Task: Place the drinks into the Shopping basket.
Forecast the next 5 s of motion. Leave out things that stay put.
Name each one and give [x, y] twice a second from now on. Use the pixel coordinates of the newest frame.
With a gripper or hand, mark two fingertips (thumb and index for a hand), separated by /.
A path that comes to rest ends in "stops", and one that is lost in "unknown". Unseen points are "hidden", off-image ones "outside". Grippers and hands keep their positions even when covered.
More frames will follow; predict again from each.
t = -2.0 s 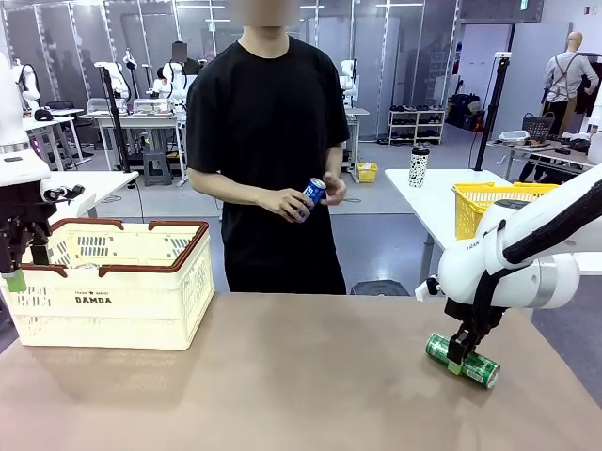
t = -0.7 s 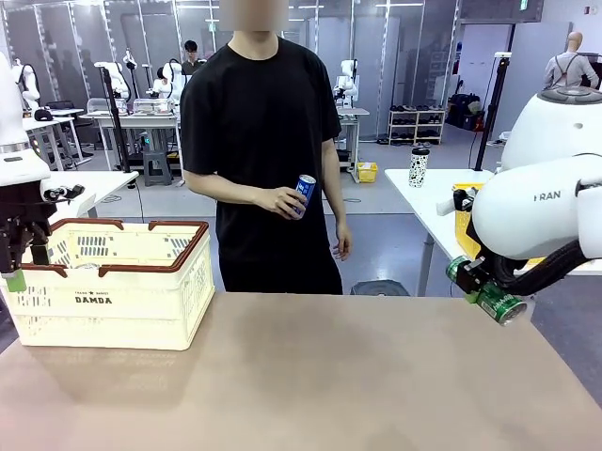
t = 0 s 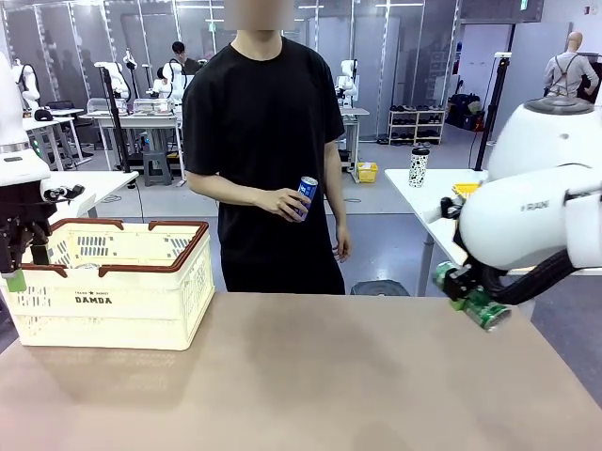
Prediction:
green drink can: [472, 296] [376, 300] [340, 315] [327, 340] [325, 343] stops
blue drink can: [304, 199] [309, 199] [316, 197] [313, 198] [315, 199] [317, 200] [311, 201] [309, 201] [314, 200] stops
hand on the left: [300, 193]/[310, 202] [305, 193]/[316, 202] [310, 191]/[322, 200] [308, 191]/[319, 201] [309, 192]/[321, 202] [311, 194]/[323, 203] [305, 194]/[317, 204] [303, 195]/[314, 204] [309, 193]/[321, 202] stops
robot's left gripper: [18, 290]/[44, 265] [18, 290]/[44, 265] [18, 290]/[44, 265] [18, 290]/[44, 265] [18, 290]/[44, 265] [18, 290]/[44, 265] [18, 290]/[44, 265] [18, 290]/[44, 265] [18, 290]/[44, 265] [18, 290]/[44, 265] [54, 273]/[79, 246]
robot's right gripper: [482, 294]/[459, 305] [384, 297]/[365, 310] [348, 313]/[330, 324] [336, 336]/[318, 348] [332, 340]/[309, 355] [333, 333]/[304, 352] [344, 309]/[316, 332] [400, 296]/[379, 327] [471, 312]/[455, 347] [479, 312]/[464, 346] [479, 312]/[464, 346]

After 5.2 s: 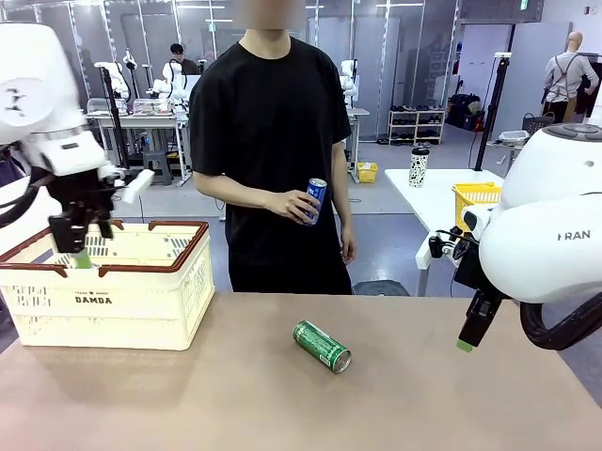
blue drink can: [314, 202] [327, 218] [339, 254] [351, 290] [357, 311] stops
blue and white Pocari Sweat can: hidden hidden hidden hidden hidden hidden hidden hidden hidden [484, 162] [439, 169]
hand on the left: [309, 195]/[320, 205] [320, 210]/[332, 222] [330, 241]/[335, 263] [341, 272]/[338, 305] [340, 278]/[333, 298] [322, 275]/[319, 282] [315, 279]/[312, 286] [311, 280]/[307, 286] [294, 281]/[290, 287] [276, 283]/[272, 290] [266, 286]/[262, 292]
hand on the right: [343, 255]/[346, 264] [348, 253]/[351, 261] [352, 249]/[354, 257] [355, 246]/[357, 253] [362, 242]/[363, 250] [443, 210]/[453, 210] [503, 191]/[518, 188] [504, 194]/[518, 193] [502, 171]/[516, 172] [483, 145]/[496, 155] [448, 149]/[456, 167]
robot's left gripper: [91, 265]/[115, 237] [180, 271]/[200, 246] [229, 304]/[248, 279] [227, 293]/[247, 268] [175, 277]/[197, 247] [162, 285]/[185, 253] [165, 285]/[188, 253] [235, 282]/[256, 251] [298, 314]/[322, 287] [296, 318]/[322, 292] [292, 327]/[320, 303]

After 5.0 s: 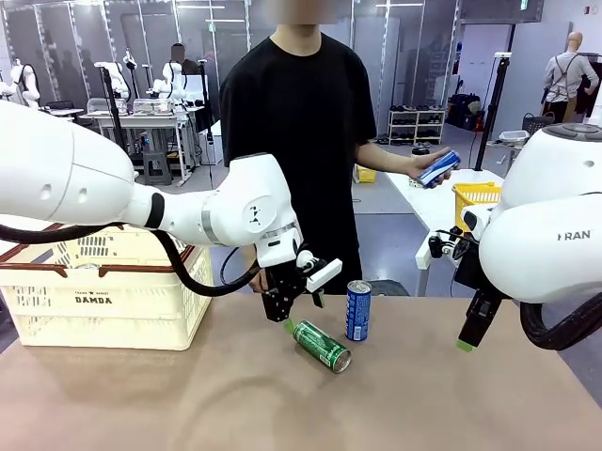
green drink can: [322, 347] [322, 347] [322, 347] [322, 347] [322, 347] [322, 344] [321, 339] [311, 294] [264, 265] [239, 257] [235, 254]
blue and white Pocari Sweat can: [439, 169] [406, 190] [390, 197] [378, 200] [374, 200] [379, 199] [388, 198] [400, 197] [411, 196] [420, 196] [419, 197]
hand on the left: [266, 286]/[262, 292] [254, 285]/[248, 292] [246, 285]/[240, 292] [240, 285]/[234, 292] [240, 286]/[234, 292] [247, 286]/[240, 292] [254, 285]/[247, 291] [266, 286]/[261, 291] [278, 286]/[273, 292] stops
hand on the right: [448, 149]/[456, 167] [409, 176]/[423, 192] [392, 184]/[406, 201] [381, 188]/[392, 206] [377, 189]/[387, 207] [382, 187]/[392, 206] [390, 185]/[400, 206] [404, 184]/[412, 205] [416, 183]/[423, 204] [426, 184]/[432, 205] [426, 185]/[431, 207]
robot's left gripper: [292, 327]/[320, 303] [300, 331]/[329, 310] [300, 342]/[331, 323] [304, 348]/[334, 330] [310, 352]/[331, 339] [317, 349]/[323, 345] [310, 343]/[327, 331] [300, 302]/[317, 288] [253, 268]/[269, 254] [222, 265]/[238, 249] [229, 268]/[245, 253]

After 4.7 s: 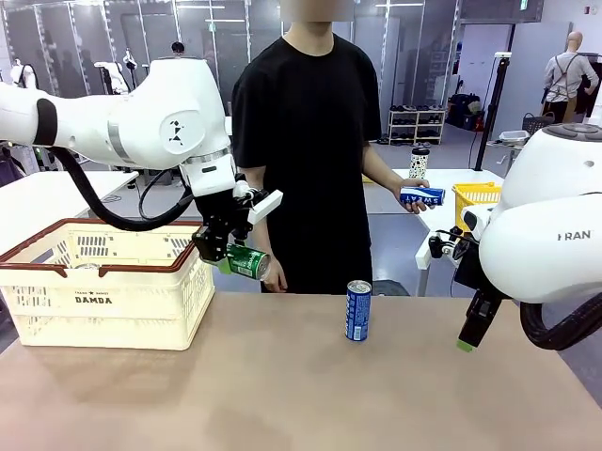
green drink can: [236, 258] [234, 251] [198, 235] [153, 219] [148, 228] [149, 237] [148, 255] [148, 279] [150, 297] [150, 305] [149, 308]
blue and white Pocari Sweat can: [422, 196] [417, 197] [407, 198] [397, 198] [389, 197] [380, 195] [375, 194] [380, 194] [391, 194] [406, 197] [419, 200]
hand on the left: [286, 286]/[281, 292] [279, 286]/[273, 293] [270, 285]/[264, 292] [260, 285]/[253, 291] [252, 285]/[245, 291] [245, 285]/[239, 291] [242, 284]/[236, 291] [248, 284]/[242, 291] [258, 284]/[252, 291] [268, 284]/[262, 291] [277, 286]/[271, 292]
hand on the right: [429, 184]/[435, 206] [424, 185]/[429, 207] [415, 185]/[419, 208] [405, 186]/[409, 209] [398, 185]/[401, 208] [389, 183]/[392, 207] [383, 182]/[387, 205] [387, 180]/[393, 203] [396, 179]/[405, 203] [411, 182]/[419, 206] [424, 185]/[433, 209]
robot's left gripper: [227, 268]/[243, 253] [228, 264]/[244, 249] [180, 222]/[192, 206] [143, 225]/[155, 210] [141, 243]/[152, 228] [144, 247]/[155, 232] [142, 269]/[155, 256] [145, 287]/[158, 276] [151, 299]/[164, 287] [149, 307]/[161, 295] [147, 313]/[161, 299]

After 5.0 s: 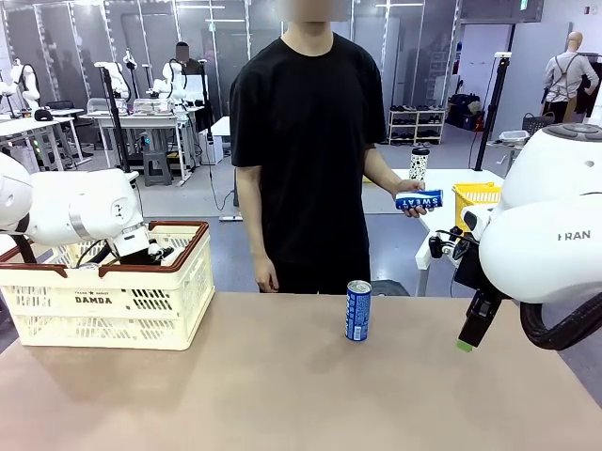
blue and white Pocari Sweat can: [419, 200] [427, 201] [421, 200] [413, 201] [414, 202] [424, 202] [433, 202] stops
hand on the right: [424, 185]/[433, 209] [433, 186]/[441, 210] [426, 187]/[435, 210] [418, 189]/[425, 213] [419, 189]/[425, 213] [427, 189]/[436, 212] [436, 190]/[447, 212] stops
robot's left gripper: [147, 313]/[161, 299] [144, 307]/[163, 289] [143, 300]/[163, 281] [144, 302]/[164, 282] [143, 296]/[163, 276] [123, 262]/[146, 240] [104, 255]/[131, 229] [97, 295]/[131, 266] [90, 314]/[128, 284] [91, 312]/[129, 281] [112, 299]/[148, 270]

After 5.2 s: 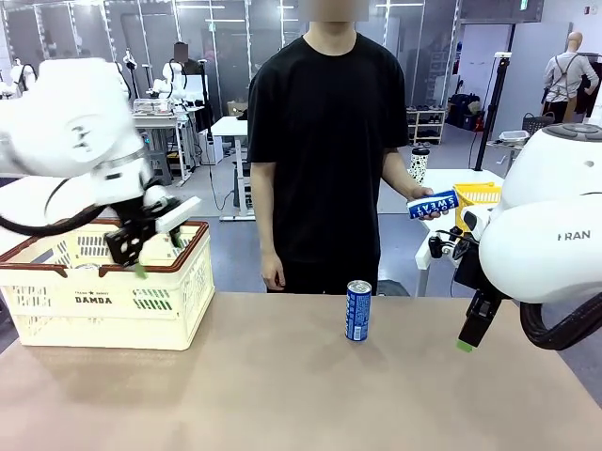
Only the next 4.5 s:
blue and white Pocari Sweat can: [433, 204] [434, 228] [433, 308] [443, 326] stops
hand on the left: [284, 283]/[277, 289] [282, 281]/[277, 288] [279, 271]/[275, 277] [276, 266]/[272, 272] [275, 271]/[270, 275] [312, 280]/[308, 287] [324, 280]/[318, 287] [301, 280]/[295, 287] [278, 280]/[272, 287] [260, 280]/[253, 287]
hand on the right: [433, 192]/[447, 212] [434, 216]/[443, 235] [420, 291]/[454, 295] [425, 306]/[457, 305] [403, 281]/[427, 298] [397, 252]/[396, 260] [404, 260]/[404, 269] [392, 264]/[395, 272] [381, 268]/[385, 275] [372, 271]/[377, 278]
robot's left gripper: [142, 276]/[177, 248] [229, 252]/[257, 230] [275, 263]/[299, 240] [272, 255]/[298, 231] [228, 272]/[258, 244] [214, 286]/[243, 256] [217, 287]/[246, 257] [256, 286]/[284, 258] [300, 285]/[326, 259] [324, 287]/[347, 261]

